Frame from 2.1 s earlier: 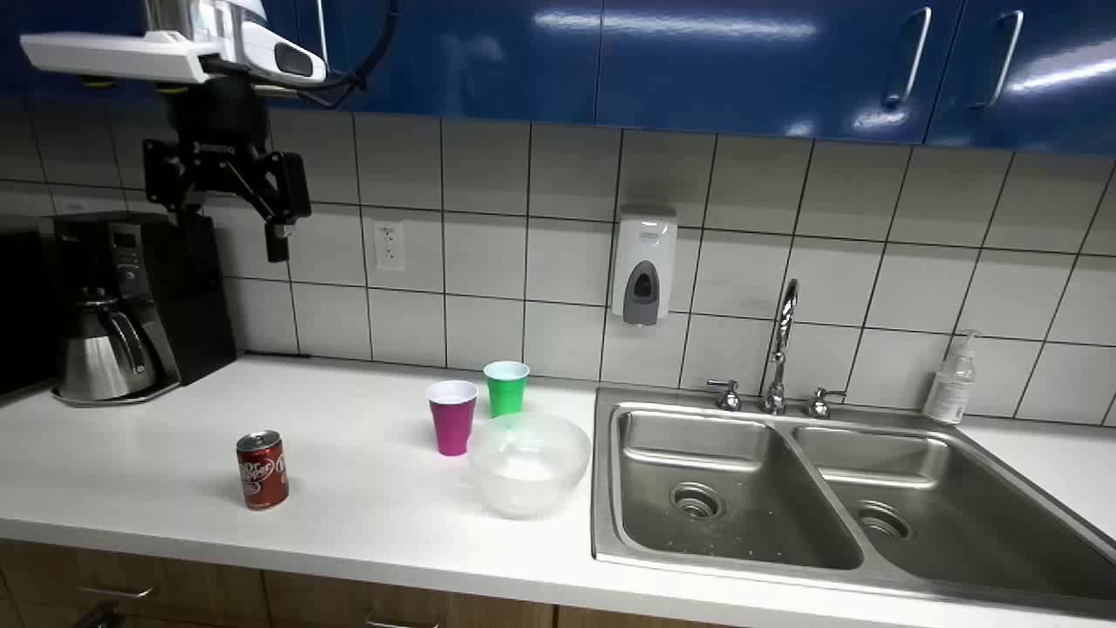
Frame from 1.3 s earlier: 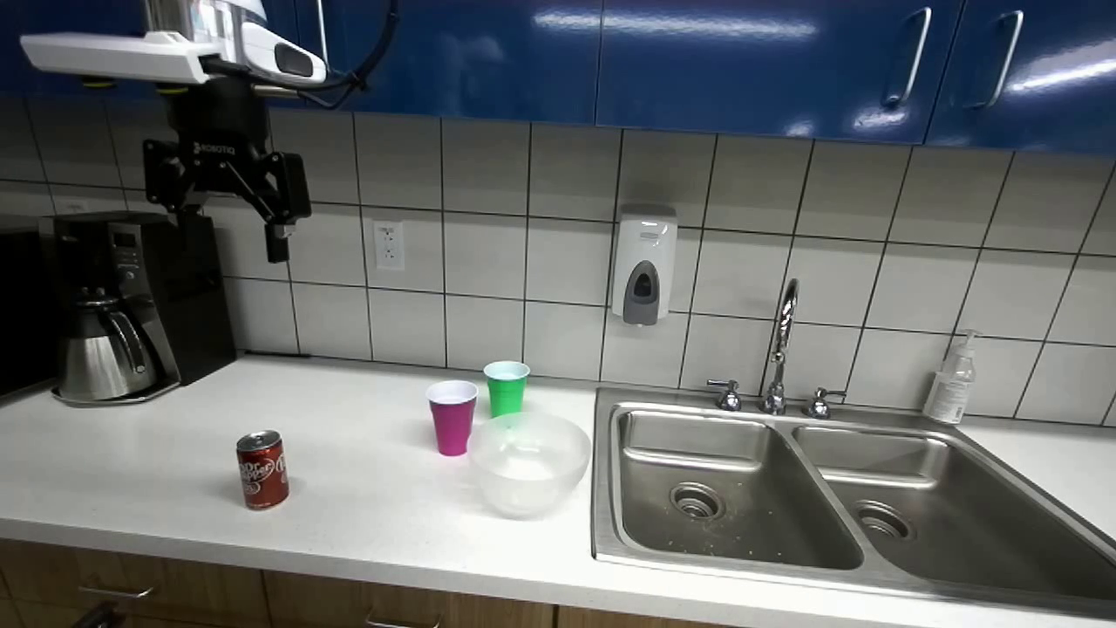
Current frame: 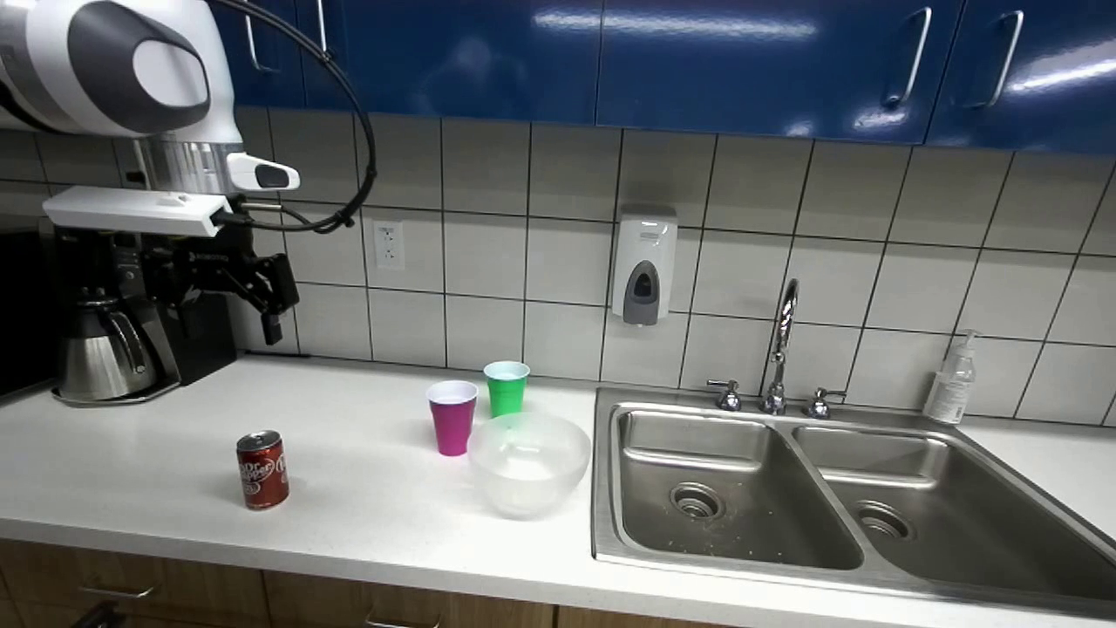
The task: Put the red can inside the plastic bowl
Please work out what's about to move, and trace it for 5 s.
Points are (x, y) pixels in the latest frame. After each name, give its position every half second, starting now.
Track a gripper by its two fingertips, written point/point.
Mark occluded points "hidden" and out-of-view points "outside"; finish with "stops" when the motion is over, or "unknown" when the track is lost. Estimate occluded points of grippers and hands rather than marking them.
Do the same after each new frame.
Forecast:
gripper: (274, 340)/(198, 337) (276, 357)/(203, 357) (262, 374)/(192, 374) (270, 397)/(204, 396) (282, 419)/(220, 417) (285, 439)/(224, 437) (288, 456)/(226, 455) (292, 471)/(230, 469) (292, 472)/(241, 471) (290, 471)/(248, 470) (286, 459)/(245, 459)

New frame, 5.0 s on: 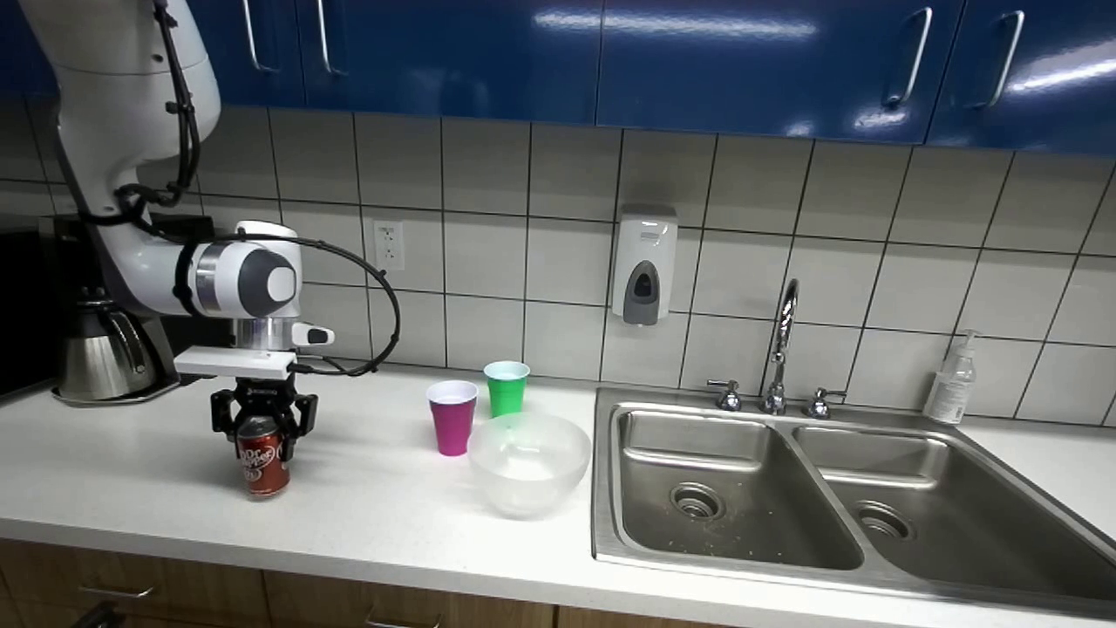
red soda can: (263, 457) (257, 426) (267, 406) (295, 400) (336, 401) (383, 400) (415, 400) (460, 390) (498, 388) (516, 400) (523, 415)
gripper: (286, 459)/(245, 459) (281, 430)/(239, 430) (293, 411)/(252, 410) (317, 406)/(277, 404) (362, 408)/(321, 404) (409, 407)/(368, 402) (439, 410)/(399, 403) (487, 397)/(448, 391) (520, 395)/(482, 389) (543, 405)/(508, 397) (551, 420)/(519, 411)

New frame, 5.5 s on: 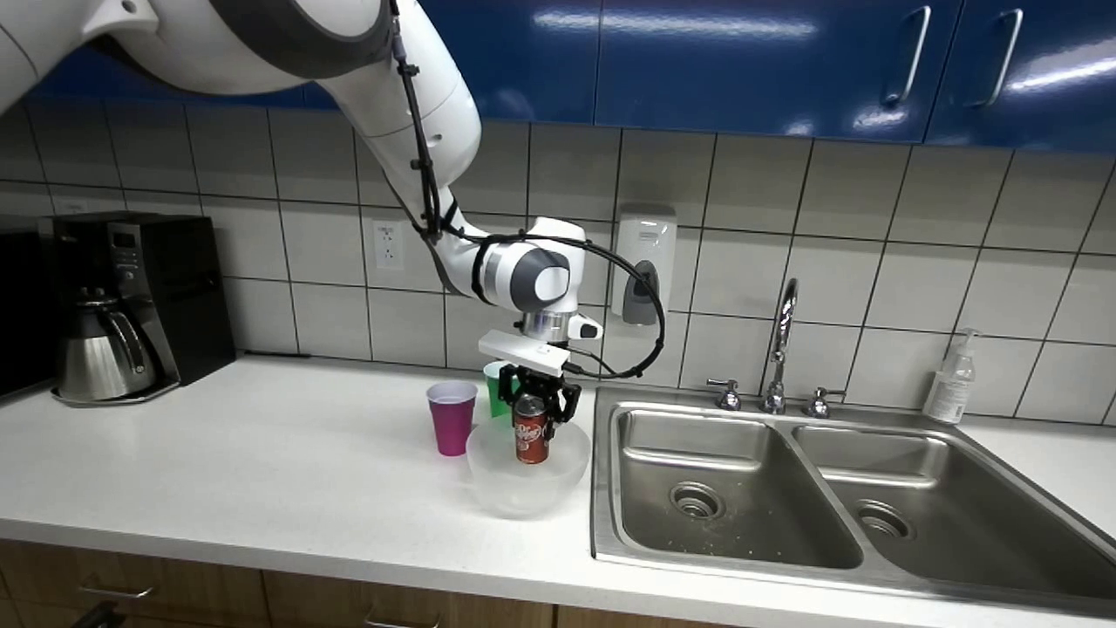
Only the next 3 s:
gripper: (549, 439)/(518, 429) (541, 459)/(510, 448) (543, 460)/(509, 446) (551, 439)/(506, 422) (535, 404)/(488, 389) (458, 394)/(405, 378) (340, 398)/(275, 384)

